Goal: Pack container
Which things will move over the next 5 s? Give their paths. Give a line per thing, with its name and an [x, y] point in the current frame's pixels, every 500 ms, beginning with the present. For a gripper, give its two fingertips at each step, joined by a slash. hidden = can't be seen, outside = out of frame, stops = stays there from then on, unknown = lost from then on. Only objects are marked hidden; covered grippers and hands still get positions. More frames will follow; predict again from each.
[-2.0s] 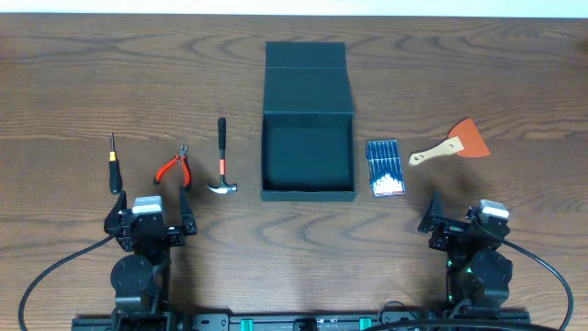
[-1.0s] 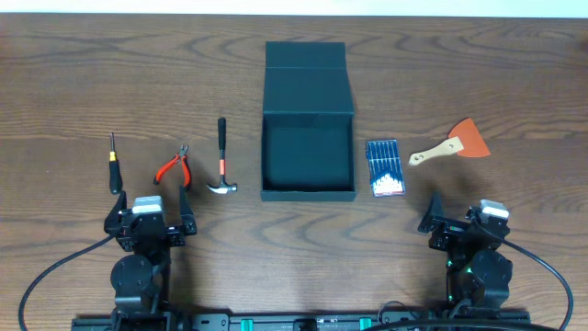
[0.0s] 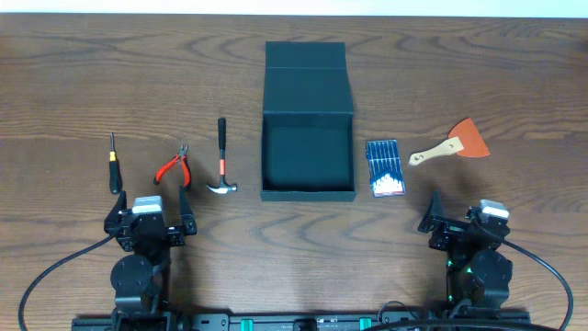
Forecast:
orange scraper with wooden handle: [457, 143] [457, 143] [457, 143] [457, 143] [457, 143] [457, 143] [457, 143] [428, 125] [379, 94] [325, 85] [295, 123]
robot's left gripper: [127, 192]/[179, 189] [157, 188]/[205, 193] [141, 144]/[194, 148] [117, 123]/[164, 116] [122, 132]/[168, 125] stops
robot's right gripper: [436, 192]/[483, 204] [416, 190]/[456, 197] [431, 133]/[477, 146] [429, 80]/[470, 98] [440, 130]/[469, 164] [433, 143]/[455, 174] [438, 137]/[454, 163] [442, 141]/[449, 150] [422, 86]/[432, 90] [316, 115]/[323, 103] [302, 142]/[302, 129]

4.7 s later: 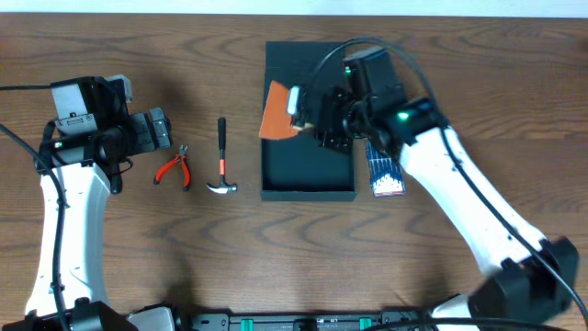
orange scraper with wooden handle: [294, 115] [296, 128] [297, 142] [299, 153] stops
blue precision screwdriver set: [385, 167] [385, 167] [385, 167] [385, 167] [385, 167] [385, 167] [387, 169] [389, 170] [362, 161] [315, 146] [314, 165]
robot's right gripper: [303, 131]/[306, 117] [304, 151]/[303, 139] [304, 165]/[306, 125] [343, 87]/[380, 57] [377, 134]/[412, 138] [368, 156]/[399, 157] [369, 164]/[401, 162] [372, 164]/[401, 162] [360, 95]/[392, 84] [303, 155]/[307, 121] [302, 178]/[298, 149]

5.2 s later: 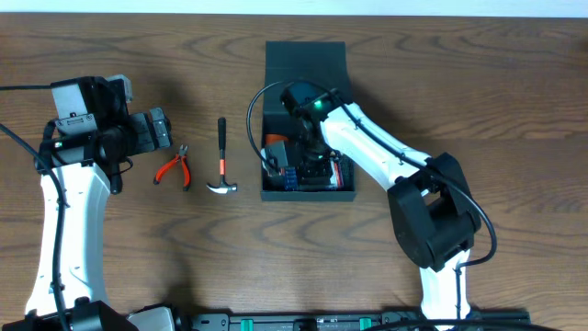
robot's left gripper: [122, 133]/[168, 125] [122, 133]/[168, 125] [123, 133]/[168, 125] [149, 142]/[185, 123] [180, 158]/[224, 152] [182, 165]/[223, 164] [199, 155]/[234, 155] [204, 163]/[233, 163] [210, 177]/[235, 176] [215, 170]/[236, 172] [225, 170]/[226, 170]
robot's right gripper: [305, 190]/[300, 163] [313, 178]/[312, 135] [367, 86]/[416, 65] [439, 110]/[482, 126] [422, 125]/[462, 142] stops

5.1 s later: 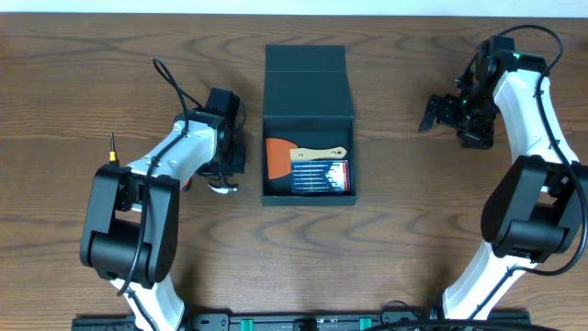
small claw hammer: [222, 158] hidden [338, 109] hidden hidden hidden [305, 147] hidden hidden [302, 150] [302, 150]
robot's left gripper: [225, 170]/[226, 170] [224, 115]/[225, 116] [326, 137]/[327, 138] [309, 151]/[309, 152] [289, 140]/[289, 141] [294, 150]/[294, 151] [292, 157]/[292, 158] [295, 155]/[295, 156] [297, 151]/[298, 152] [286, 130]/[297, 169] [257, 116]/[286, 158]

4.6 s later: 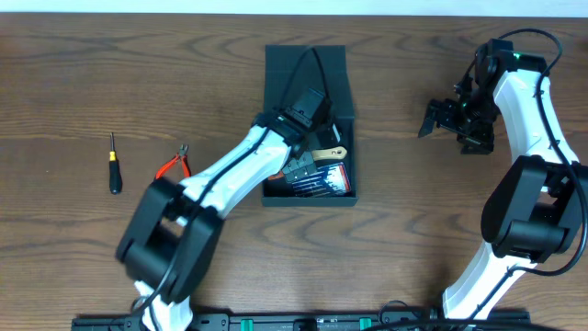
red-handled pliers: [175, 167] [175, 167] [175, 167] [175, 167] [175, 167] [175, 167] [175, 177] [219, 178] [263, 179] [299, 180] [300, 181]
robot's left gripper: [284, 125]/[297, 165] [238, 117]/[273, 157] [137, 149]/[184, 152] [176, 173]/[195, 174] [182, 166]/[197, 167] [184, 170]/[196, 170] [187, 182]/[188, 182] [256, 123]/[257, 124] [302, 169]/[302, 170] [295, 172]/[300, 186] [240, 132]/[255, 146]

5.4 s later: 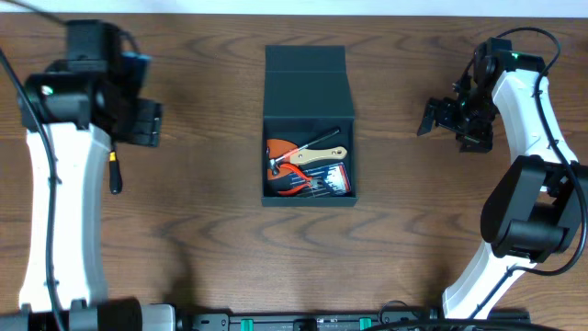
black and yellow screwdriver: [114, 167] [114, 167] [114, 167] [114, 167] [115, 167] [128, 145] [168, 114] [238, 152] [294, 182] stops
robot's left gripper: [104, 123]/[148, 131] [84, 150]/[124, 149] [104, 171]/[126, 169] [109, 173]/[129, 171] [112, 172]/[129, 171] [125, 174]/[127, 174] [199, 85]/[201, 86] [305, 154]/[306, 156] [301, 172]/[301, 179] [286, 116]/[295, 162] [176, 58]/[195, 64]
robot's right gripper: [420, 133]/[460, 150] [420, 131]/[460, 148] [423, 130]/[463, 147] [426, 132]/[467, 147] [426, 135]/[467, 150] [426, 137]/[467, 153] [426, 137]/[467, 153] [426, 139]/[468, 155] [426, 140]/[468, 156] [419, 128]/[458, 145] [406, 90]/[406, 90]

